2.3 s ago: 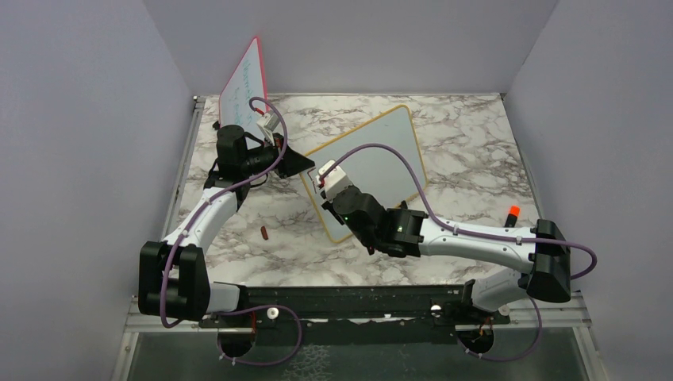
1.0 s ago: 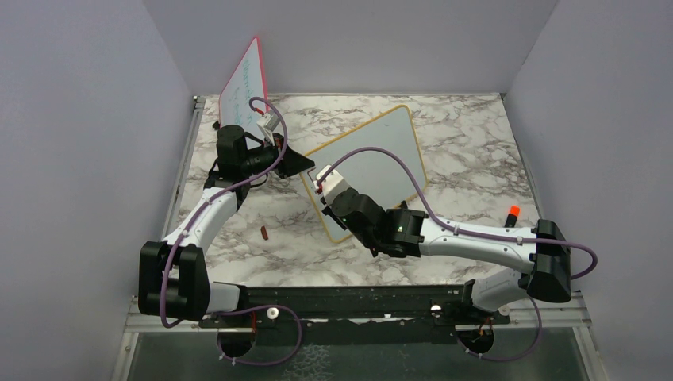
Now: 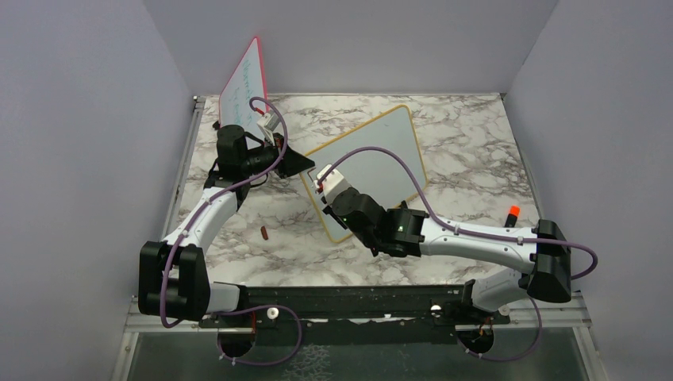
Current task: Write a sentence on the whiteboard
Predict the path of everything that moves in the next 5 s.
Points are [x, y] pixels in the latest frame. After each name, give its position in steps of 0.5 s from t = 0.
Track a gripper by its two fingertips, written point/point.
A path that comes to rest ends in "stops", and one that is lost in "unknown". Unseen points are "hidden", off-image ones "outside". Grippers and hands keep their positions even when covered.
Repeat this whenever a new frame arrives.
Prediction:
white marker pen: [328, 206] [330, 204] [332, 200] [332, 200] [332, 200] [334, 202] [343, 197] [344, 191] stops
robot's right gripper: [336, 198]/[339, 196] [338, 195]/[341, 193] [341, 190]/[343, 188] [339, 189]/[341, 187] [340, 191]/[342, 189] [343, 195]/[345, 193] [348, 190]/[350, 188] [346, 183]/[349, 181] stops

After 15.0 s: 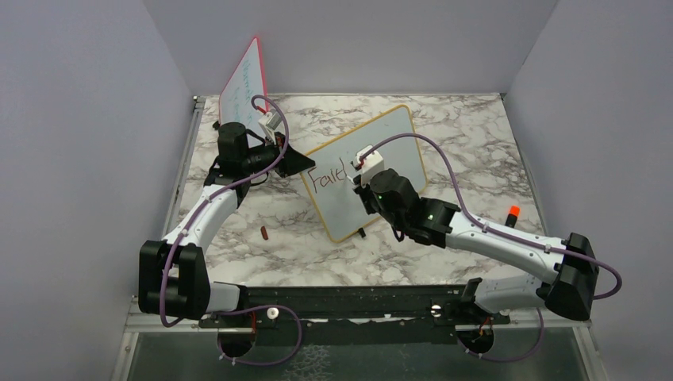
white marker pen: [360, 185] [360, 184] [361, 182] [360, 181] [361, 177] [362, 177] [364, 181] [372, 179] [380, 173] [380, 170] [380, 167]
robot's right gripper: [359, 186]/[362, 184] [361, 185]/[363, 183] [359, 180]/[361, 179] [357, 180]/[360, 178] [359, 175]/[362, 174] [362, 176]/[365, 175] [364, 181]/[367, 180] [370, 182]/[372, 181] [377, 171]/[380, 170] [376, 169]/[379, 168] [376, 164]/[379, 163]

